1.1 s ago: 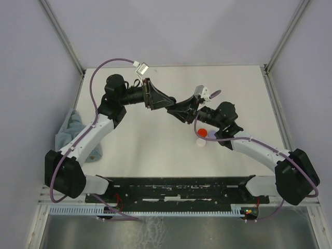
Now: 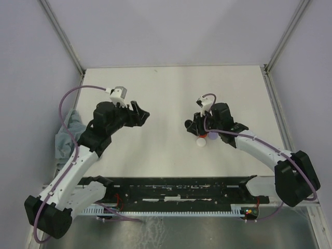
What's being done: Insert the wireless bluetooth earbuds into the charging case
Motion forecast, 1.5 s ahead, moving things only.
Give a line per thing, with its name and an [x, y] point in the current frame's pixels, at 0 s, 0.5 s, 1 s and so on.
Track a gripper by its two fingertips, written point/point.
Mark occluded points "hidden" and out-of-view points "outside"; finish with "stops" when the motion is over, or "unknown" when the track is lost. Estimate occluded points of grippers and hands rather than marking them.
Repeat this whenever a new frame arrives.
round black charging case: [189, 124] [191, 137] [190, 135] [188, 138]
robot's left gripper: [137, 112]/[149, 113] [119, 120]/[134, 117] [115, 120]/[130, 117] [97, 114]/[115, 109]
robot's right gripper: [188, 130]/[191, 128] [190, 141]/[194, 141] [190, 139]/[199, 139] [203, 117]/[221, 114]

